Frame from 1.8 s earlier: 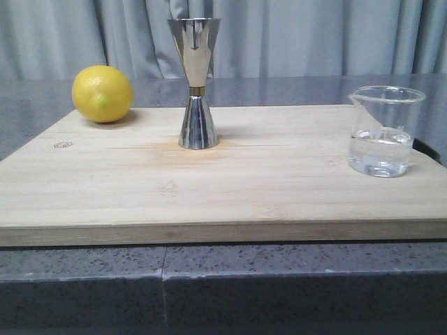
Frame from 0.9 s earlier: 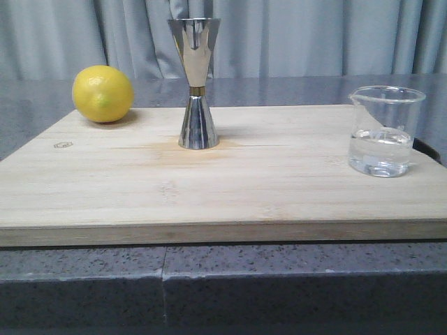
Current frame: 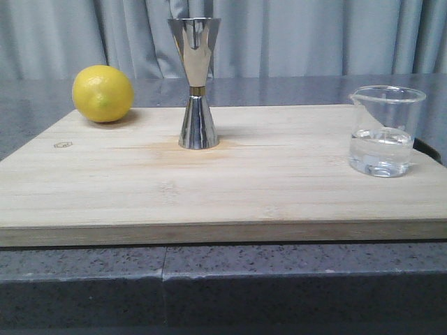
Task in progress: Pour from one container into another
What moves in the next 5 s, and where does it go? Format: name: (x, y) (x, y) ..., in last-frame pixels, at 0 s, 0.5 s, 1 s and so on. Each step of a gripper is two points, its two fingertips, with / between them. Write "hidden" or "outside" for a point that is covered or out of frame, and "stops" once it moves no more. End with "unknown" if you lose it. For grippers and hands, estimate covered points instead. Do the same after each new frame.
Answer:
robot's left gripper: outside outside outside outside outside outside outside (33, 17)/(50, 15) (115, 65)/(123, 64) (189, 82)/(200, 89) (227, 88)/(236, 94)

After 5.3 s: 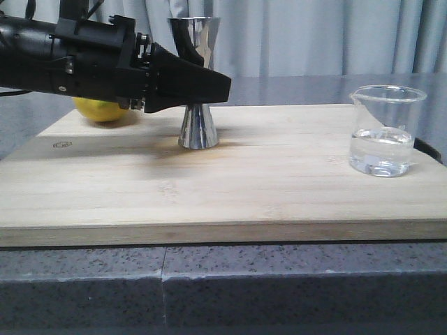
steel double-cone jigger: (196, 83) (197, 80) (198, 50) (195, 44) (190, 49) (190, 50) (190, 50) (191, 50) (191, 50) (191, 50) (190, 55)
small clear glass beaker: (385, 131) (385, 131) (385, 131) (385, 131) (385, 131) (385, 131) (385, 131) (385, 131) (386, 130) (394, 128) (365, 65)
robot's left gripper: (229, 89)/(234, 93) (232, 74)/(237, 77) (234, 42)/(239, 43) (226, 39)/(231, 40) stops
robot's right gripper: outside outside outside outside (418, 15)/outside (422, 63)/outside (391, 105)/outside (361, 133)/(427, 110) (343, 138)/(405, 113) (356, 132)/(391, 118) (337, 79)/(371, 69)

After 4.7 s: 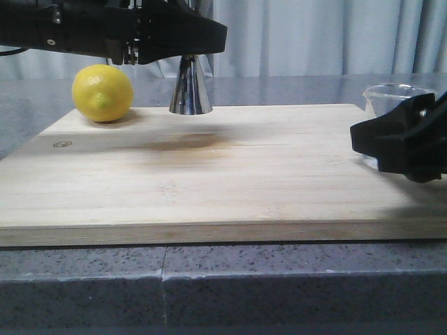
steel double-cone jigger: (191, 50) (189, 58) (188, 64) (186, 69) stops
small clear glass beaker: (395, 128) (344, 22) hidden hidden hidden hidden hidden hidden hidden hidden hidden
robot's right gripper: (356, 132)/(391, 118) (317, 7)/(351, 1) outside outside outside outside outside outside outside outside outside

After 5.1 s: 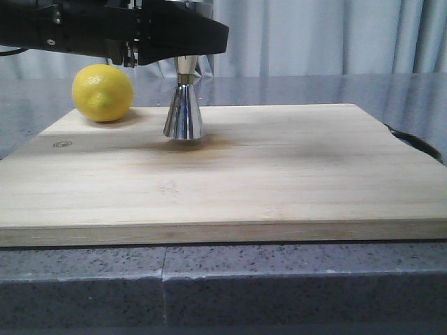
small clear glass beaker: hidden hidden hidden hidden hidden hidden (364, 57) (346, 80) (334, 95) stops
robot's right gripper: outside outside outside outside outside (339, 3)/outside (337, 60)/(369, 55) (312, 90)/(341, 82) (307, 99)/(335, 90) (302, 103)/(339, 91) (316, 112)/(363, 96)

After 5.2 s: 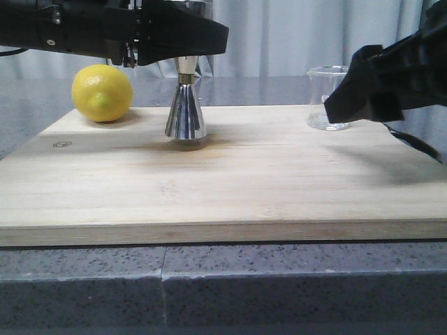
steel double-cone jigger: (186, 70) (186, 70) (186, 70) (186, 72) (186, 74) (185, 78) (186, 83) stops
robot's left gripper: (225, 40)/(231, 40) (225, 40)/(231, 40) (224, 41)/(231, 40) (223, 43)/(230, 43) (222, 45)/(230, 45) (223, 55)/(230, 56) (225, 54)/(232, 54) (208, 64)/(220, 74) (173, 21)/(184, 27) outside outside
robot's right gripper: (343, 107)/(394, 91) (396, 51)/outside (397, 51)/outside (397, 51)/outside (397, 51)/outside (396, 46)/outside (395, 43)/outside (395, 40)/outside (426, 21)/outside outside outside

